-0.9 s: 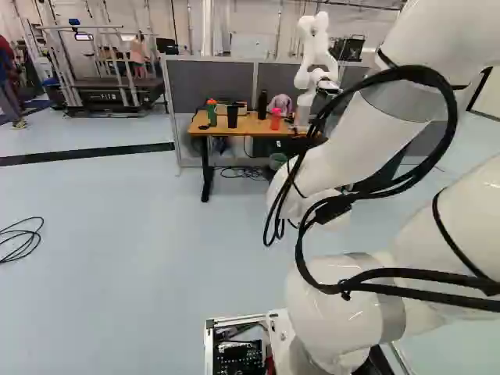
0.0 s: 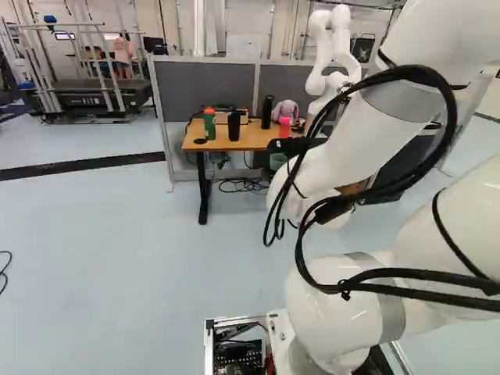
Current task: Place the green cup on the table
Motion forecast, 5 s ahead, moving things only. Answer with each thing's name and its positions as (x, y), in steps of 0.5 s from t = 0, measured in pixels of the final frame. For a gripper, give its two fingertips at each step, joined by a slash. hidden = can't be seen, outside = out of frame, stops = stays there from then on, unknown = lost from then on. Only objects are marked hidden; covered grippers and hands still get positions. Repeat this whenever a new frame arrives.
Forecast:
green cup: (278, 170) (278, 170) (278, 170) (277, 159) hidden hidden hidden hidden hidden hidden hidden
black robot gripper: (266, 169)/(289, 169) (266, 169)/(289, 169) (266, 169)/(289, 169) (265, 158)/(288, 158) (263, 145)/(285, 145) (262, 138)/(284, 138) (262, 132)/(283, 132) (263, 133)/(283, 133) (263, 136)/(282, 136) (263, 139)/(282, 139) (262, 146)/(281, 146)

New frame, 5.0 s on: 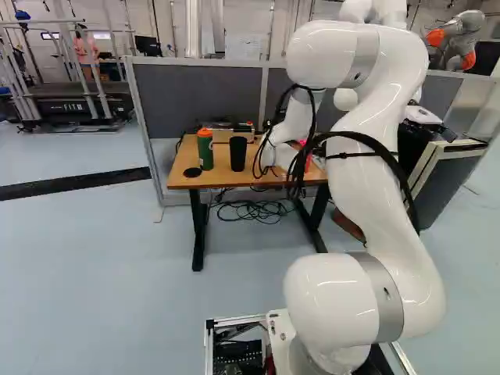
black robot gripper: (262, 146)/(281, 146) (262, 148)/(281, 148) (256, 145)/(287, 145) (255, 142)/(287, 142) (253, 146)/(286, 146) (250, 151)/(285, 151) (249, 157)/(285, 157) (250, 159)/(286, 159) (252, 161)/(288, 161) (254, 166)/(292, 166) (256, 170)/(294, 170)

